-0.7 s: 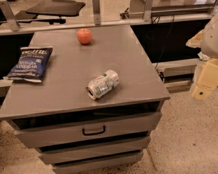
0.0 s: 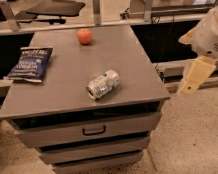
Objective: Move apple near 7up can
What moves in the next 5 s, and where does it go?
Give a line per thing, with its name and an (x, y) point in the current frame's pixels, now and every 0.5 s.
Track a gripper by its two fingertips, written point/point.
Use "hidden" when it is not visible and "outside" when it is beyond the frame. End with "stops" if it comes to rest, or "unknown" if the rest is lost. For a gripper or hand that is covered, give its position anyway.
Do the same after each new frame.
robot gripper: (182, 96)/(179, 40) (147, 74)/(152, 25) (129, 60)/(138, 15) (122, 54)/(134, 11) (117, 51)/(133, 10) (98, 43)/(118, 12) (87, 40)/(107, 15) (81, 42)/(99, 18) (80, 45)/(96, 20) (79, 42)/(91, 25) (80, 39)/(86, 29)

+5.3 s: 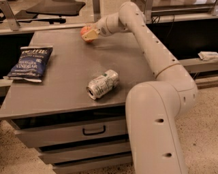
red apple: (88, 34) (100, 33) (113, 38) (124, 47) (136, 52) (138, 59) (137, 63) (134, 66) (131, 69) (131, 70) (131, 71)
robot gripper: (83, 38)/(88, 28) (95, 37)/(102, 26) (108, 43)/(115, 30) (120, 53)/(125, 37) (132, 58)/(137, 41) (136, 66)/(138, 49) (136, 71)/(137, 53) (134, 74)/(133, 55) (131, 76)/(129, 57) (137, 79)/(133, 53) (142, 82)/(138, 48)

